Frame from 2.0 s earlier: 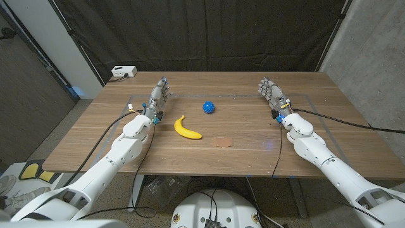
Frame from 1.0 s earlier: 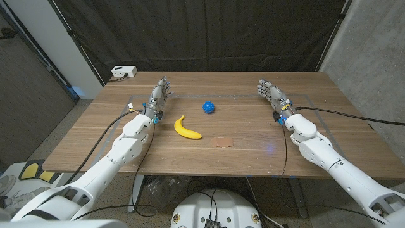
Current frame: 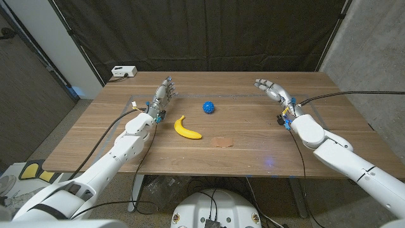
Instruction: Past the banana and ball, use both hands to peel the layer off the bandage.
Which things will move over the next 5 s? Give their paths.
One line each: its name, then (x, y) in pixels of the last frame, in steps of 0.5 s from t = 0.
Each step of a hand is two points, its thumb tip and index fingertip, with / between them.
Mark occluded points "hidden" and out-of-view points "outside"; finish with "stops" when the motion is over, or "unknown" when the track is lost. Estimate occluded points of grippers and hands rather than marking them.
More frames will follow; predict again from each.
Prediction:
left robot hand: (168, 84)/(170, 77) (171, 83)/(174, 77) (173, 82)/(177, 76) (175, 82)/(180, 76) (176, 82)/(182, 76) stops
right robot hand: (258, 86)/(256, 80) (250, 86)/(252, 80) (247, 91)/(250, 82) (244, 97)/(246, 87) (238, 104)/(242, 94) (235, 109)/(239, 100) (231, 115)/(236, 105) (228, 120)/(233, 109) (227, 125)/(230, 112) (226, 130)/(228, 117) (226, 135)/(228, 122)

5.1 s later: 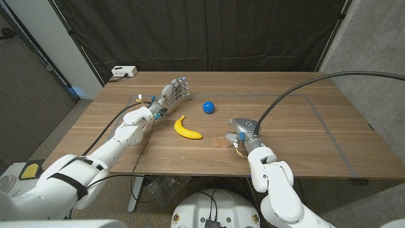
tan adhesive bandage: (222, 142) (222, 142) (222, 142) (222, 142) (222, 142) (222, 142) (222, 142) (222, 142) (227, 146) (222, 147) (219, 130)
right robot hand: (227, 136)/(228, 124) (227, 138)/(229, 128) (227, 140)/(230, 131) (226, 142)/(229, 133) (227, 143)/(231, 135) (228, 144)/(232, 137) (229, 144)/(232, 139) (230, 144)/(232, 139) (232, 143)/(232, 140) (229, 143)/(230, 140) (227, 130)/(227, 127)

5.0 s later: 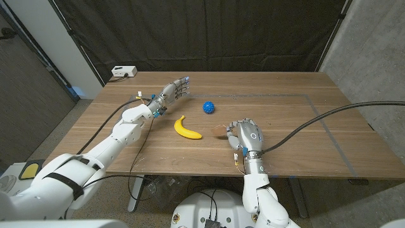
tan adhesive bandage: (219, 130) (222, 121) (224, 113) (223, 108) (222, 106) (221, 105) (220, 104) (224, 100) (225, 100) (225, 103) (229, 102)
left robot hand: (180, 83)/(188, 78) (186, 85)/(193, 79) (193, 86)/(199, 80) (204, 89)/(208, 82) (212, 89)/(218, 81) (216, 92)/(223, 82) (220, 95)/(228, 82) (214, 96)/(229, 83) (216, 96)/(230, 83) (221, 99)/(233, 89) (224, 101)/(229, 95)
right robot hand: (227, 130)/(227, 127) (231, 122)/(231, 119) (234, 117)/(234, 114) (234, 112)/(234, 110) (233, 110)/(233, 107) (232, 109)/(232, 107) (231, 108)/(232, 106) (236, 106)/(236, 103) stops

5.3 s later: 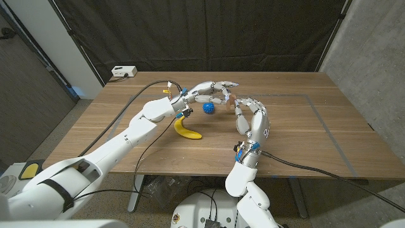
tan adhesive bandage: (231, 101) (228, 101) (225, 100) (229, 96) (231, 93) (233, 92) (235, 90) (232, 89) (229, 88) stops
white bandage backing layer: hidden hidden hidden (230, 89) (228, 91) (227, 92) (230, 90) (226, 88) (222, 87) stops
left robot hand: (225, 102)/(227, 99) (224, 99)/(231, 95) (222, 96)/(233, 91) (225, 95)/(232, 92) (226, 94)/(229, 92) (224, 94)/(228, 90) (226, 93)/(229, 90) (223, 92)/(226, 89) (220, 92)/(223, 88) stops
right robot hand: (236, 103)/(237, 100) (233, 100)/(233, 98) (231, 99)/(231, 96) (232, 100)/(233, 97) (235, 100)/(236, 98) (239, 99)/(240, 96) (240, 97)/(242, 95) (238, 97)/(239, 94) (235, 96)/(237, 93) (235, 96)/(237, 89) (236, 97)/(242, 86)

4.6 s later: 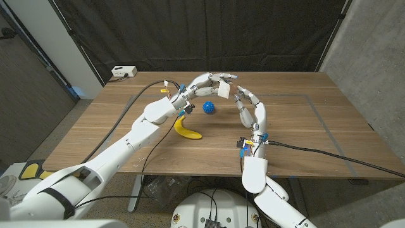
tan adhesive bandage: (228, 89) (227, 87) (222, 80) (221, 80) (226, 85) (232, 90) (237, 92) (241, 95) stops
white bandage backing layer: (224, 89) (222, 87) (219, 81) (219, 80) (225, 86) (231, 90) (236, 92) (239, 93) (238, 91) (233, 86) (226, 81)
left robot hand: (220, 91)/(224, 87) (219, 89)/(222, 85) (216, 84)/(218, 80) (215, 83)/(217, 80) (220, 87)/(221, 84) (225, 90)/(226, 87) (230, 93)/(231, 90) (233, 95)/(234, 91) (233, 94)/(233, 91) (229, 90)/(228, 88) (223, 86)/(222, 83)
right robot hand: (235, 96)/(238, 87) (236, 97)/(244, 85) (237, 98)/(245, 90) (240, 96)/(247, 87) (240, 95)/(247, 88) (239, 96)/(246, 92) (240, 98)/(245, 96) (245, 100)/(247, 98) (248, 100)/(250, 99) (250, 99)/(252, 99) (251, 98)/(252, 98)

